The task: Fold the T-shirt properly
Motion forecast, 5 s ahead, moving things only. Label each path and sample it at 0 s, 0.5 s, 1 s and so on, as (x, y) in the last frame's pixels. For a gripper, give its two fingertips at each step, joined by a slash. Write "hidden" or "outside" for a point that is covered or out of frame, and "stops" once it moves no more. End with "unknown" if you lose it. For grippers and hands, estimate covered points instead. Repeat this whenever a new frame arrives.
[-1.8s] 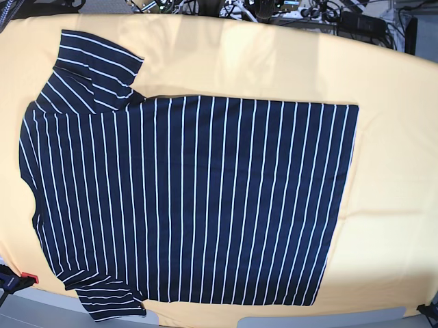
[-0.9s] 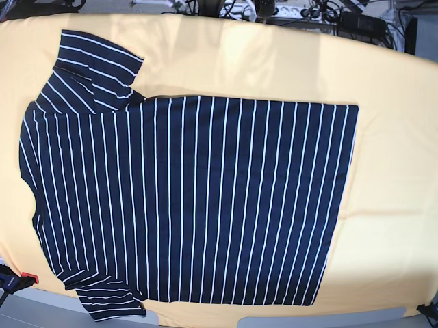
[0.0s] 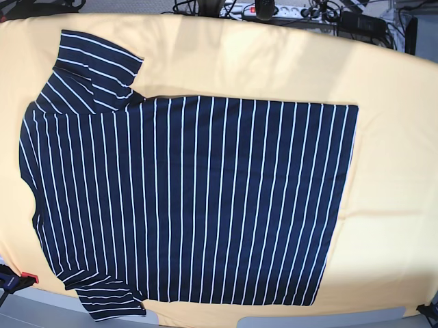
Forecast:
robot's left gripper: outside (314, 1)/(313, 1) (336, 16)/(336, 16) (352, 64)/(352, 63) (365, 109)/(354, 82) (368, 128)/(363, 98) (350, 139)/(345, 111) (341, 133)/(341, 131) stops
robot's right gripper: outside outside (77, 19)/(76, 19) (53, 71)/(52, 72) (73, 69)/(72, 70) (77, 65)/(76, 66) (77, 65)/(76, 65) (105, 55)/(86, 70) (88, 69)/(70, 83) (87, 67)/(72, 79) (71, 82)/(69, 83)

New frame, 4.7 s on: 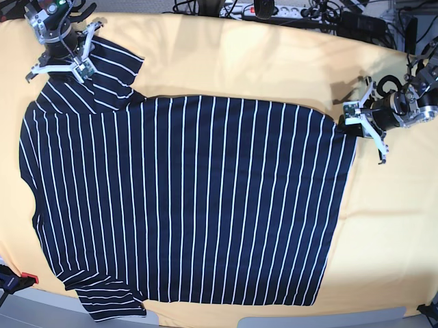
navy striped T-shirt: (175, 193) (176, 184) (176, 175) (176, 161) (176, 149) (174, 158) (173, 170) (174, 181) (174, 185) stops
robot's left gripper: (341, 132)/(341, 131) (347, 131)/(347, 129) (344, 110)/(344, 108) (351, 62)/(352, 60) (352, 55)/(352, 53) (324, 92)/(324, 90) (325, 151)/(325, 149) (326, 182)/(325, 180) (329, 188)/(328, 186) (329, 190)/(328, 188) (336, 191)/(327, 161)
robot's right gripper: (88, 72)/(76, 80) (55, 94)/(53, 95) (56, 54)/(55, 56) (48, 23)/(47, 24) (50, 38)/(49, 40) (41, 87)/(39, 88) (48, 116)/(47, 117) (63, 145)/(62, 146) (58, 171)/(56, 172) (55, 168)/(54, 169) (63, 163)/(46, 176)

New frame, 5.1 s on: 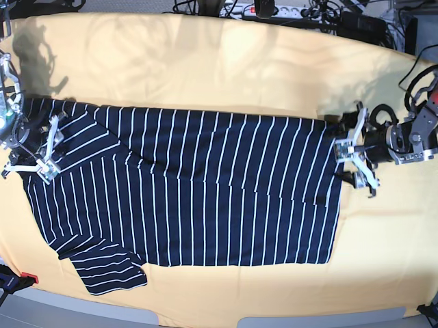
navy striped T-shirt: (174, 188) (174, 188) (174, 188) (174, 188) (174, 188) (174, 188) (174, 188) (175, 184) (182, 166) (184, 141) (184, 131)
robot's left gripper: (328, 171)/(324, 139) (334, 130)/(335, 100) (334, 149)/(333, 119) (339, 157)/(339, 127) (335, 139)/(335, 137) (343, 140)/(343, 138) (341, 140)/(341, 138) (346, 131)/(346, 129) (359, 120)/(360, 118) (362, 79)/(362, 77) (363, 72)/(363, 70)
robot's right gripper: (67, 154)/(51, 170) (80, 121)/(65, 139) (79, 122)/(64, 140) (79, 122)/(64, 139) (71, 109)/(57, 127) (38, 92)/(27, 111) (32, 103)/(23, 116) (26, 102)/(25, 104) (29, 69)/(28, 71) (20, 52)/(19, 54) (12, 44)/(11, 46)

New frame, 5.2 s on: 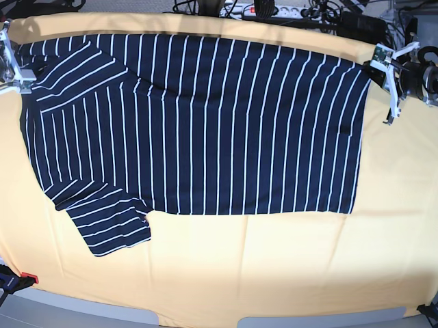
navy striped T-shirt: (183, 131) (179, 122) (179, 122) (179, 122) (179, 122) (179, 122) (179, 123) (179, 124) (180, 125) stops
robot's left gripper: (363, 72)/(363, 70) (358, 82)/(365, 59) (360, 115)/(365, 88) (404, 228)/(387, 212) (378, 204)/(364, 202) (322, 205)/(309, 204) (317, 211)/(317, 210) (321, 218)/(320, 218) stops
robot's right gripper: (12, 42)/(11, 44) (9, 30)/(4, 44) (2, 68)/outside outside outside (1, 130)/outside (43, 178)/(23, 194) (50, 191)/(31, 195) (63, 187)/(45, 188) (65, 187)/(63, 187) (56, 204)/(54, 204)

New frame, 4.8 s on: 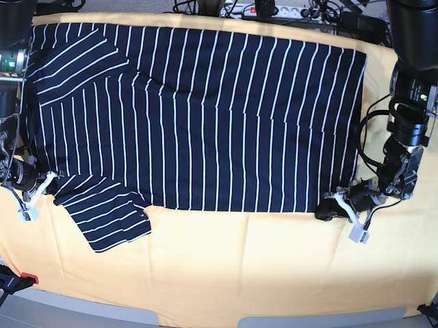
navy striped T-shirt: (180, 125) (180, 133) (180, 139) (178, 139) (175, 138) (177, 134) (177, 120) (173, 113) (168, 107) stops
robot's left gripper: (320, 218)/(319, 218) (319, 223)/(319, 223) (320, 233)/(319, 233) (326, 232)/(325, 231) (304, 213)/(304, 212) (325, 225)/(324, 224) (338, 194)/(338, 193) (334, 146)/(334, 145) (335, 118)/(335, 117) (337, 120)/(331, 106) (337, 118)/(330, 104)
robot's right gripper: (63, 190)/(61, 190) (49, 208)/(47, 208) (46, 209)/(44, 210) (49, 202)/(47, 202) (35, 205)/(33, 205) (44, 186)/(42, 187) (39, 176)/(37, 177) (37, 163)/(36, 164) (35, 156)/(33, 156) (41, 183)/(28, 188) (94, 183)/(77, 190)

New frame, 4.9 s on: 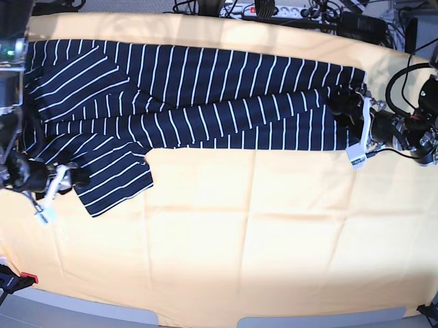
navy striped T-shirt: (168, 106) (168, 105) (170, 104) (177, 101) (183, 99) stops
robot's left gripper: (336, 118)/(329, 104) (337, 117)/(330, 103) (337, 117)/(330, 103) (336, 117)/(329, 104) (336, 117)/(329, 104) (337, 117)/(329, 104) (346, 126)/(338, 113) (397, 186)/(387, 176) (405, 145)/(394, 140) (380, 122)/(369, 121) (330, 112)/(321, 108)
robot's right gripper: (92, 184)/(76, 190) (99, 188)/(81, 193) (109, 189)/(107, 190) (105, 139)/(104, 140) (89, 86)/(88, 88) (81, 72)/(80, 74) (82, 56)/(75, 71) (56, 118)/(46, 132) (70, 112)/(69, 112) (73, 105)/(72, 105) (74, 105)/(73, 105)

